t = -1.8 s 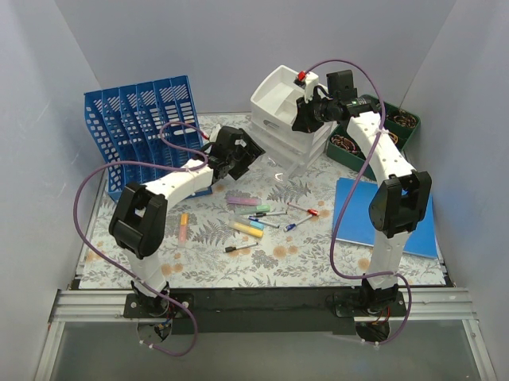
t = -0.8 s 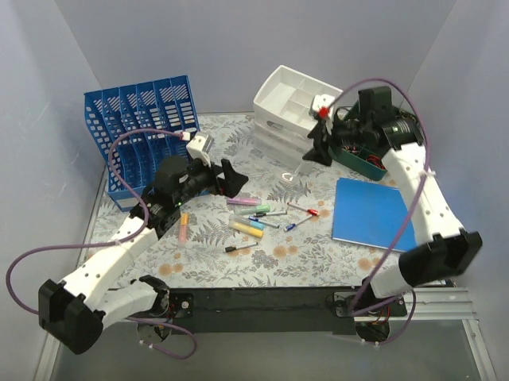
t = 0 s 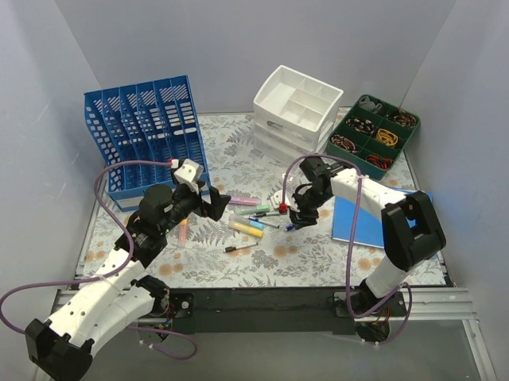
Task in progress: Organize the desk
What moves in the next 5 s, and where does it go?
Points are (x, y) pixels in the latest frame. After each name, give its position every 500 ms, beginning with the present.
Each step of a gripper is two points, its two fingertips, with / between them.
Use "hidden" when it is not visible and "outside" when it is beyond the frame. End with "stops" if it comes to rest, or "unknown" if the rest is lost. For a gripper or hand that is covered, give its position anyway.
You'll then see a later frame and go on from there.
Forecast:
blue-capped marker: (298, 222) (299, 222) (299, 221) (288, 191) (278, 156) stops
robot's left gripper: (205, 183)/(230, 196) (205, 182)/(230, 195) (205, 182)/(230, 195) (204, 182)/(230, 195) (204, 183)/(229, 196) (209, 186)/(232, 201) (226, 206)/(244, 217) (237, 240)/(257, 248) (242, 241)/(253, 248) (244, 245)/(247, 247) (250, 242)/(252, 243)
robot's right gripper: (295, 229)/(290, 218) (297, 231)/(293, 222) (295, 226)/(295, 225) (285, 196)/(285, 195) (273, 148)/(273, 147) (271, 148)/(275, 141) (278, 178)/(281, 167) (294, 207)/(296, 196) stops

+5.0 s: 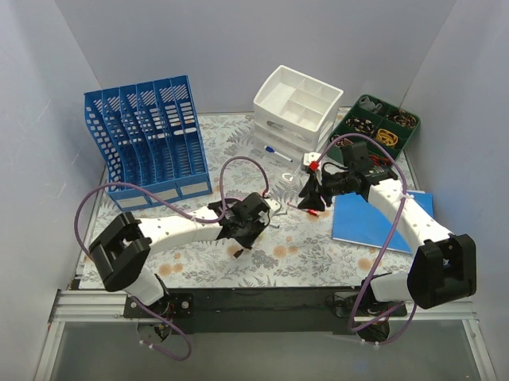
black-capped marker: (247, 245) (262, 199) (270, 153) (271, 143) (268, 151) (266, 156) stops
red-capped marker: (303, 210) (303, 210) (303, 210) (303, 210) (303, 210) (303, 210) (303, 210) (303, 211) (302, 214) (298, 200) (287, 167)
robot's left gripper: (250, 242)/(252, 243) (270, 203)/(272, 205) (271, 148)/(273, 148) (267, 125)/(269, 123) (265, 139)/(273, 128) (242, 141)/(263, 130) (222, 178)/(246, 191) (218, 178)/(243, 193) stops
robot's right gripper: (297, 206)/(298, 196) (299, 205)/(300, 194) (300, 203)/(301, 192) (300, 204)/(301, 194) (300, 205)/(302, 194) (307, 204)/(310, 194) (307, 212)/(309, 201) (305, 217)/(307, 207) (303, 214)/(303, 213) (303, 207)/(303, 207) (287, 156)/(287, 156)

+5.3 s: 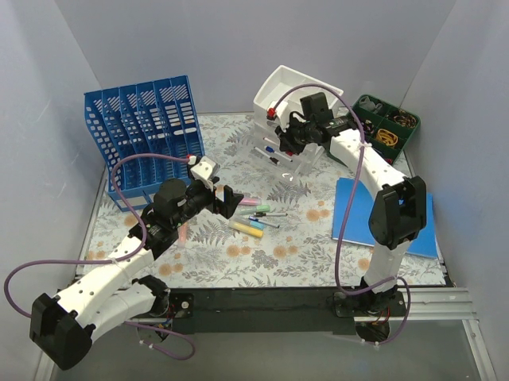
red-capped marker: (278, 147) hidden hidden (285, 158) (285, 158) (285, 158) (285, 158) (286, 158) hidden (286, 158) (286, 158)
black-capped marker: (271, 214) (271, 214) (271, 214) (271, 214) (271, 214) (272, 214) (273, 188) (275, 162) hidden (278, 166) (278, 166)
robot's left gripper: (220, 179)/(243, 195) (220, 179)/(244, 195) (216, 176)/(240, 192) (205, 170)/(232, 184) (205, 169)/(232, 184) (205, 169)/(232, 184) (209, 171)/(235, 187) stops
robot's right gripper: (281, 148)/(282, 147) (274, 157)/(277, 150) (268, 203)/(268, 196) (274, 216)/(272, 209) (275, 217)/(274, 213) (274, 215)/(274, 215) (272, 163)/(272, 163) (278, 157)/(281, 151) (265, 183)/(267, 174) (260, 223)/(261, 213) (263, 234)/(264, 224)

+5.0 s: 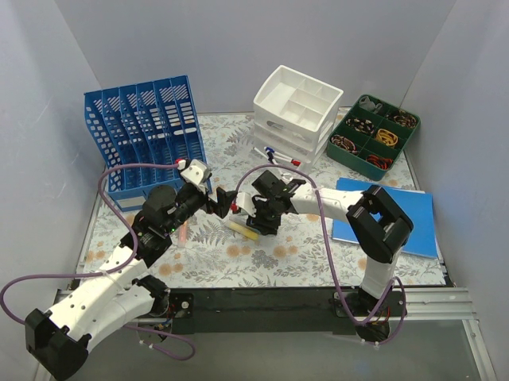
blue-capped marker: hidden (261, 229) (263, 218) (270, 167) (279, 155) (279, 163) (279, 163) (279, 163) (279, 163) hidden hidden
yellow highlighter: (242, 229) (232, 241) (221, 255) stops
light blue highlighter: (245, 224) (238, 236) (231, 248) stops
clear plastic drawer: (277, 156) (277, 156) (277, 156) (277, 156) (277, 156) (277, 156) (277, 156) (277, 156) (277, 156) (283, 149) (292, 138)
robot's left gripper: (212, 174)/(237, 191) (211, 174)/(237, 190) (211, 173)/(237, 190) (212, 174)/(237, 190) (212, 174)/(237, 190) (214, 175)/(238, 192) (250, 190)/(252, 191) (265, 181)/(267, 181) (267, 173)/(268, 172) (274, 159)/(275, 159) (285, 140)/(286, 140)
robot's right gripper: (263, 234)/(264, 224) (263, 229)/(263, 228) (265, 218)/(265, 218) (273, 166)/(273, 166) (283, 153)/(283, 153) (274, 158)/(276, 155) (282, 120)/(289, 110) (285, 119)/(292, 111) (286, 120)/(287, 119) stops

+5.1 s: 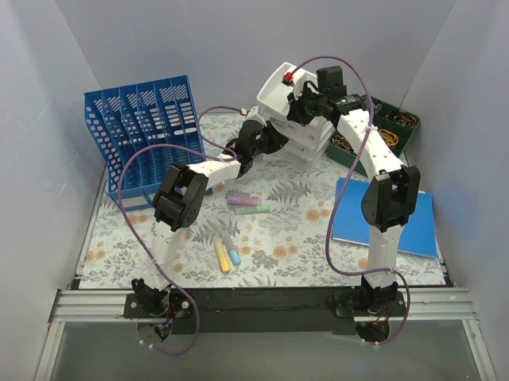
clear plastic drawer: (293, 147) (291, 148) (291, 148) (291, 148) (291, 148) (290, 149) (289, 151) (288, 152) stops
robot's left gripper: (286, 139)/(287, 139) (274, 155)/(281, 152) (275, 156)/(281, 151) (278, 154)/(284, 149) (279, 154)/(284, 147) (279, 152)/(284, 145) (278, 153)/(280, 149) (276, 154)/(279, 150) (275, 155)/(278, 151) (274, 157)/(278, 151) (273, 159)/(276, 154)

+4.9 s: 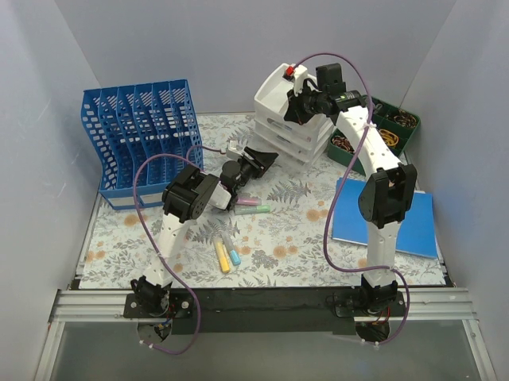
green highlighter: (252, 210) (252, 210) (252, 210) (252, 210) (252, 210) (252, 210) (252, 210) (252, 210) (256, 211) (267, 212) (289, 171)
robot's left gripper: (274, 159)/(277, 154) (269, 165)/(273, 159) (268, 162)/(271, 157) (263, 146)/(271, 144) (242, 155)/(263, 156) (199, 170)/(226, 178) (186, 181)/(214, 189) stops
robot's right gripper: (287, 118)/(287, 118) (287, 117)/(287, 117) (289, 115)/(289, 115) (289, 120)/(293, 116) (294, 124)/(301, 115) (276, 194)/(273, 178) (265, 211)/(262, 201) (267, 213)/(265, 203) (264, 213)/(263, 208) (273, 218)/(272, 212) (293, 169)/(295, 163)

